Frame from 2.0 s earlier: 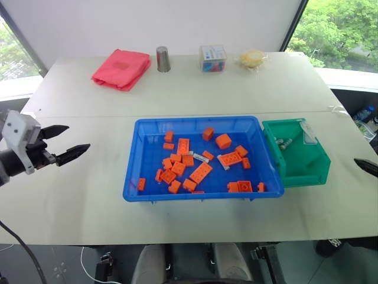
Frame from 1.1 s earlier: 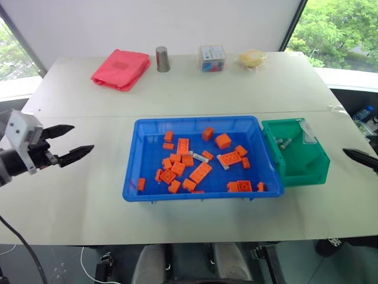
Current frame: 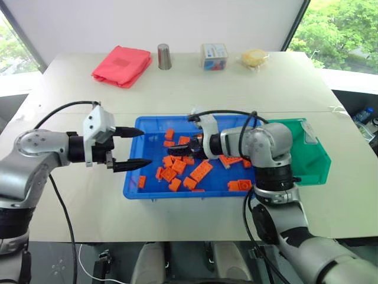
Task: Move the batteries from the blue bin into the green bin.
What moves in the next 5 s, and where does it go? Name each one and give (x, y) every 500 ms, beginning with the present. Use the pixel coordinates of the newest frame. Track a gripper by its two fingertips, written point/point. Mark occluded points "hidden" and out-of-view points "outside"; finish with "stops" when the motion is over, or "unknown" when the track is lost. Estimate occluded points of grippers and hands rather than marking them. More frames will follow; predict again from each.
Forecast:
gray battery: hidden (184, 151) (184, 151) hidden hidden (181, 151) (185, 150) (187, 148) (187, 148) (184, 148) (230, 114)
gray battery: hidden (199, 157) (199, 157) (198, 157) hidden hidden (200, 157) (200, 157) (201, 157) (203, 157) (209, 157)
long orange brick: (183, 145) (180, 146) (176, 145) (146, 147) (144, 157) (143, 164) (145, 163) (145, 163) (145, 163) (145, 163) (151, 161)
small orange brick: (176, 156) (174, 157) (174, 157) hidden hidden (173, 157) (177, 154) (180, 156) (180, 156) (180, 156) (185, 156)
left gripper: (145, 133)/(152, 161) (145, 134)/(152, 161) (147, 131)/(155, 159) (148, 130)/(156, 159) (149, 131)/(157, 159) (150, 131)/(158, 159) (150, 133)/(158, 161) (150, 132)/(158, 161) (149, 131)/(157, 159) (149, 130)/(157, 158) (154, 131)/(161, 159)
right gripper: (167, 151)/(169, 149) (179, 141)/(181, 138) (176, 143)/(180, 142) (149, 151)/(152, 148) (167, 155)/(170, 146) (175, 156)/(180, 144) (177, 151)/(182, 140) (181, 150)/(186, 140) (187, 151)/(191, 141) (185, 151)/(188, 146) (229, 118)/(233, 114)

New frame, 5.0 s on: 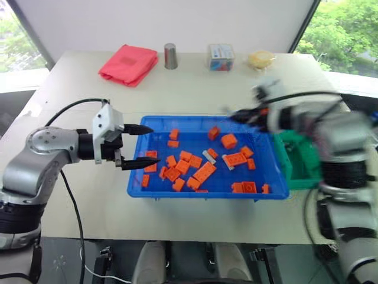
gray battery: (230, 114) (294, 137) (291, 158) hidden hidden hidden hidden (294, 153) hidden hidden hidden
gray battery: (209, 157) (207, 157) (206, 157) (207, 157) (205, 157) (206, 156) (244, 157) (291, 158) hidden hidden hidden
gray battery: (228, 162) (226, 162) (224, 162) hidden hidden hidden hidden (220, 162) stops
left gripper: (154, 131)/(161, 159) (165, 130)/(169, 158) (167, 129)/(171, 157) (159, 131)/(165, 160) (158, 130)/(164, 158) (159, 128)/(165, 157) (161, 127)/(167, 156) stops
right gripper: (229, 118)/(233, 114) (276, 130)/(284, 124) (236, 132)/(249, 122) (200, 157)/(212, 150) (198, 163)/(208, 156) (204, 159)/(210, 155) (239, 152)/(249, 146) (282, 143)/(298, 135) (273, 136)/(288, 128) (247, 149)/(258, 142) (221, 161)/(228, 156)

